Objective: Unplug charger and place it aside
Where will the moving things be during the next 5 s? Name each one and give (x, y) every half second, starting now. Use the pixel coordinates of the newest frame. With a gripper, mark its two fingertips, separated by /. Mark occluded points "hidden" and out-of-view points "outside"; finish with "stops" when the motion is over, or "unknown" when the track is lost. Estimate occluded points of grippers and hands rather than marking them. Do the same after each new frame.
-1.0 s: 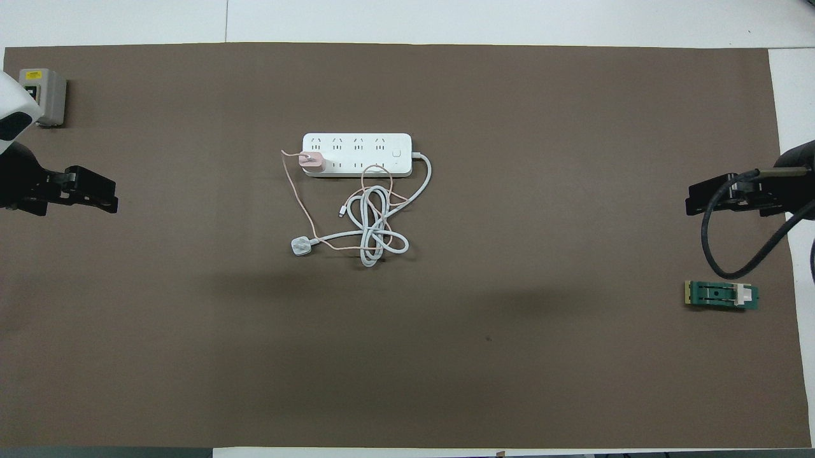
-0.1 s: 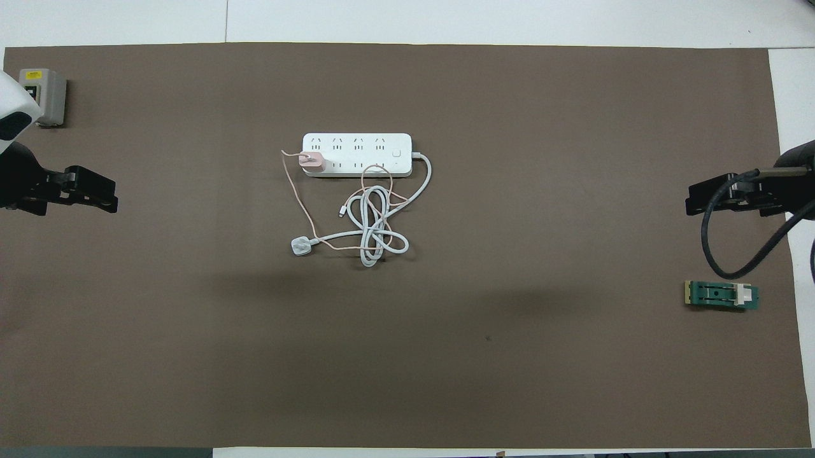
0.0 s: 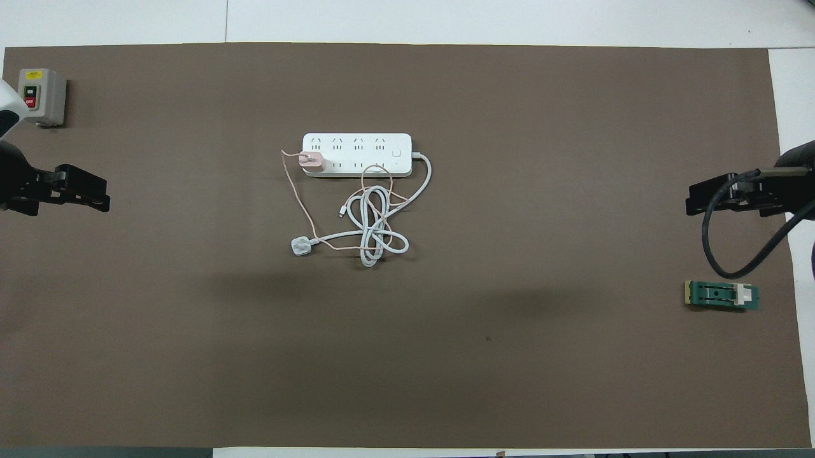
pink charger with thin cable: (312, 160) (312, 160) (312, 160) (312, 160) (312, 160) (312, 160) (312, 160) (312, 160) (312, 160) (305, 156) (251, 131)
robot's left gripper: (102, 203)/(34, 208) (111, 190)/(46, 214) (177, 148)/(145, 200) (220, 130)/(218, 183) (284, 148)/(289, 196) (301, 150)/(307, 195) (307, 148)/(314, 192) (308, 153)/(312, 176) (308, 155)/(311, 169) (307, 153)/(309, 167) (226, 117)/(227, 134)
robot's right gripper: (760, 207)/(692, 206) (721, 209)/(660, 200) (583, 197)/(539, 169) (449, 187)/(431, 141) (394, 185)/(390, 139) (386, 176)/(382, 133) stops

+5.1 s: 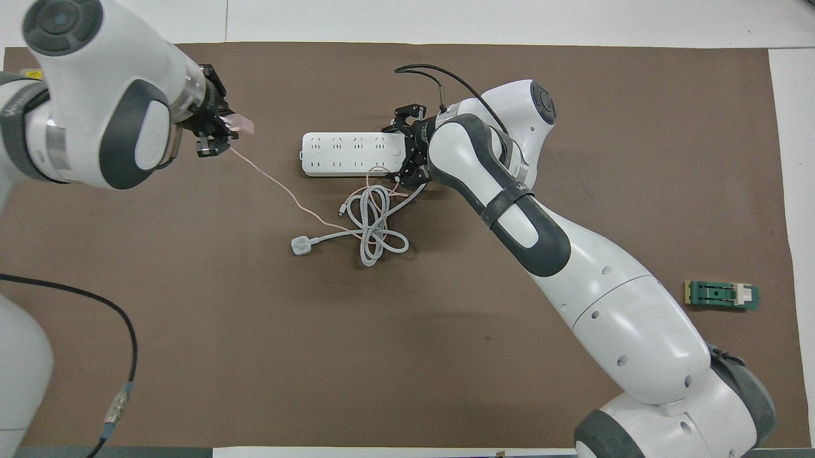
pink charger with thin cable: (238, 125) (154, 160) (101, 192) (124, 222) (180, 240) stops
coiled white power cord with plug: (371, 223) (361, 215) stops
robot's left gripper: (205, 123)/(204, 140) (112, 156)/(105, 172) (110, 190)/(100, 204) (105, 203)/(86, 222) (106, 189)/(64, 227) (99, 196)/(40, 218) (99, 217)/(34, 221) (105, 216)/(40, 217) (109, 216)/(45, 217) (117, 215)/(53, 214) (117, 214)/(53, 213)
robot's right gripper: (388, 175)/(384, 134) (388, 175)/(384, 134) (388, 172)/(384, 129) (418, 146)/(413, 97) (492, 151)/(476, 96) (581, 171)/(538, 124) (675, 165)/(610, 150) (746, 169)/(675, 176) (780, 202)/(708, 211) (770, 211)/(700, 218) (768, 214)/(698, 220)

